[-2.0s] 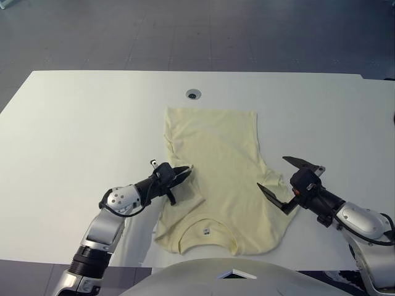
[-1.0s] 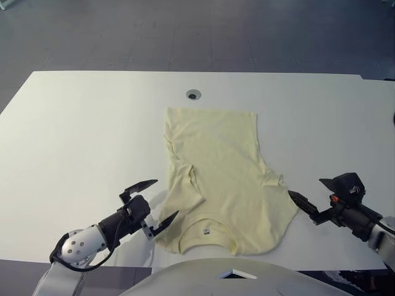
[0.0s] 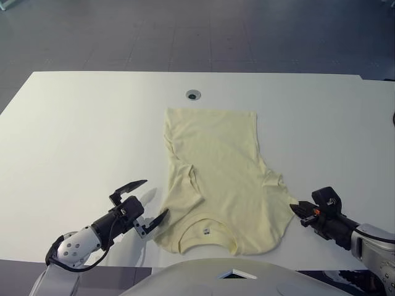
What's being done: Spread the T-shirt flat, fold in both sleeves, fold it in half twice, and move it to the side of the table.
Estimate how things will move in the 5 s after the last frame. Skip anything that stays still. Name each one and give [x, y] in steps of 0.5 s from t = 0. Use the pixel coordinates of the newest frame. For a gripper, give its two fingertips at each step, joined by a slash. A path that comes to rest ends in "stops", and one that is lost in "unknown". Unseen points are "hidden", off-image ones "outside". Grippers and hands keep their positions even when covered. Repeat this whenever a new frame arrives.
pale yellow T-shirt: [220, 184] [217, 183] [214, 182] stops
left gripper: [147, 180]/[169, 209] [147, 180]/[168, 208] [147, 179]/[168, 208] [147, 178]/[167, 206] [137, 170]/[158, 203] [140, 188]/[148, 224] [151, 197]/[155, 234] [159, 206]/[161, 237] [162, 221]/[162, 238] [165, 218]/[163, 235] [167, 211]/[164, 232]
right gripper: [298, 202]/[289, 204] [275, 197]/[268, 200] [252, 193]/[246, 196] [239, 183]/[232, 190] [278, 158]/[259, 181] [279, 194]/[272, 232] [265, 209]/[264, 250] [255, 211]/[258, 247] [252, 225]/[255, 248] [252, 229]/[256, 245] [254, 230]/[257, 241]

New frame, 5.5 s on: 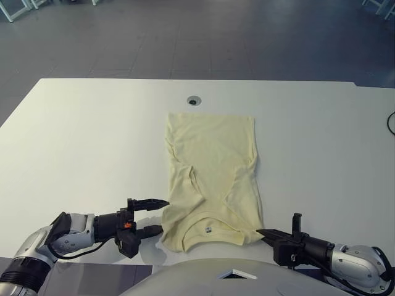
pale yellow T-shirt: [212, 182] [212, 181] [212, 181] [213, 185] [214, 189] [216, 194] [218, 202] [218, 201] [218, 189] [218, 184] [219, 179]
left gripper: [170, 203]/[165, 229] [176, 225]/[171, 240] [177, 231]/[174, 237] [173, 230]/[171, 235] [169, 230]/[167, 234] [164, 228]/[162, 233] [159, 226]/[157, 232] [154, 218]/[152, 224] [165, 178]/[166, 183] [170, 159]/[172, 164] [176, 146]/[178, 150]
right gripper: [256, 231]/[259, 237] [256, 230]/[260, 237] [257, 230]/[260, 236] [263, 225]/[267, 233] [272, 220]/[275, 228] [279, 218]/[283, 227] [286, 222]/[290, 233] [292, 205]/[296, 217] [284, 173]/[286, 184] [274, 150]/[270, 158] [266, 137]/[262, 145]

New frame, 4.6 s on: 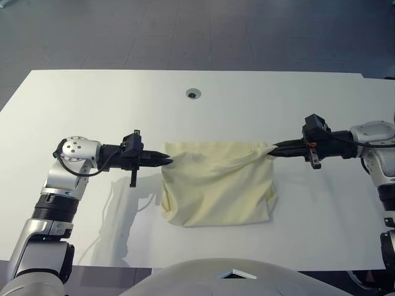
pale yellow T-shirt: [218, 183] [219, 178] [219, 173] [218, 172] [218, 172] [218, 172] [218, 173] [221, 176] [217, 179] [218, 179] [224, 176]
left gripper: [171, 157]/[173, 161] [177, 144]/[180, 147] [175, 141]/[177, 144] [175, 141]/[177, 145] [166, 105]/[174, 121] [199, 149]/[204, 166] [192, 160]/[197, 190] [188, 161]/[194, 192] [176, 154]/[182, 189] [175, 152]/[181, 189] [181, 162]/[183, 195]
right gripper: [272, 146]/[267, 154] [265, 135]/[260, 142] [260, 129]/[255, 135] [252, 128]/[251, 132] [265, 96]/[256, 109] [251, 152]/[249, 162] [259, 181]/[257, 184] [260, 191]/[260, 194] [264, 163]/[263, 166] [248, 148]/[248, 150] [256, 149]/[255, 150]

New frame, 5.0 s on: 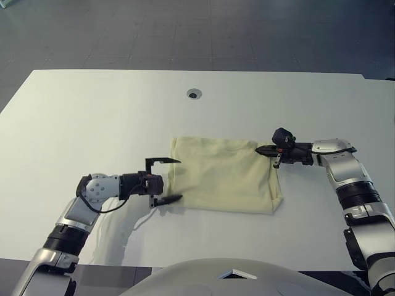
pale yellow T-shirt: [224, 176] [221, 176] [214, 183] [207, 175] stops
left gripper: [181, 162]/[183, 195] [173, 149]/[171, 179] [181, 137]/[167, 159] [188, 128]/[170, 140] [167, 74]/[170, 108] [171, 117]/[172, 151] [176, 161]/[174, 193] [181, 187]/[177, 218] [186, 187]/[180, 215] [189, 192]/[184, 213] [188, 205]/[186, 210]
right gripper: [256, 149]/[255, 150] [266, 164]/[265, 166] [256, 193]/[255, 195] [239, 198]/[238, 200] [251, 168]/[250, 171] [255, 172]/[254, 187] [258, 176]/[259, 203] [257, 180]/[260, 212] [252, 185]/[255, 209] [248, 191]/[252, 207] [249, 200]/[252, 206]

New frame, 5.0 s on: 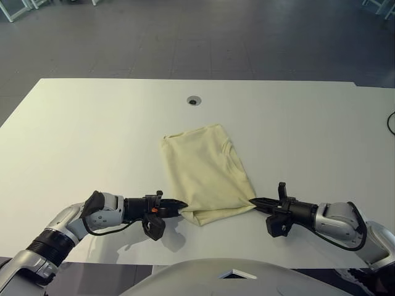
pale yellow T-shirt: [208, 176] [209, 182] [210, 193] [211, 205] [212, 212] [213, 197] [210, 191] [213, 185] stops
left gripper: [188, 205]/[186, 210] [185, 212]/[183, 216] [181, 219]/[178, 224] [176, 226]/[172, 233] [171, 226]/[168, 233] [165, 194]/[165, 202] [166, 174]/[170, 181] [171, 160]/[172, 167] [168, 129]/[175, 145] [174, 129]/[184, 157] [167, 122]/[180, 148]
right gripper: [249, 200]/[252, 206] [250, 212]/[253, 218] [256, 217]/[257, 225] [262, 223]/[261, 231] [272, 218]/[271, 229] [258, 176]/[256, 184] [246, 156]/[243, 163] [245, 149]/[242, 156] [251, 122]/[246, 133] [236, 143]/[235, 153] [229, 161]/[228, 177]

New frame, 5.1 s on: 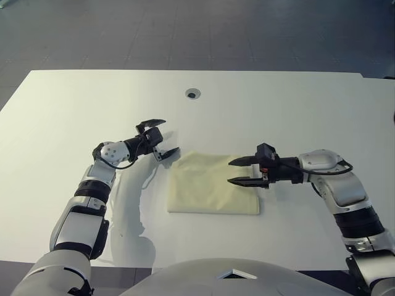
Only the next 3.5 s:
pale yellow T-shirt: [213, 185] [219, 175] [226, 165] [273, 139] [311, 143] [321, 146] stops
left gripper: [166, 121]/[180, 147] [140, 99]/[166, 128] [115, 77]/[152, 108] [107, 70]/[149, 100] [115, 83]/[155, 110] [114, 94]/[154, 115] [107, 108]/[148, 119] [104, 117]/[144, 121]
right gripper: [228, 163]/[227, 180] [224, 156]/[222, 167] [220, 149]/[218, 155] [264, 126]/[262, 128] [317, 127]/[297, 127] [310, 128]/[283, 132] [282, 129]/[250, 137] [265, 129]/[230, 139]

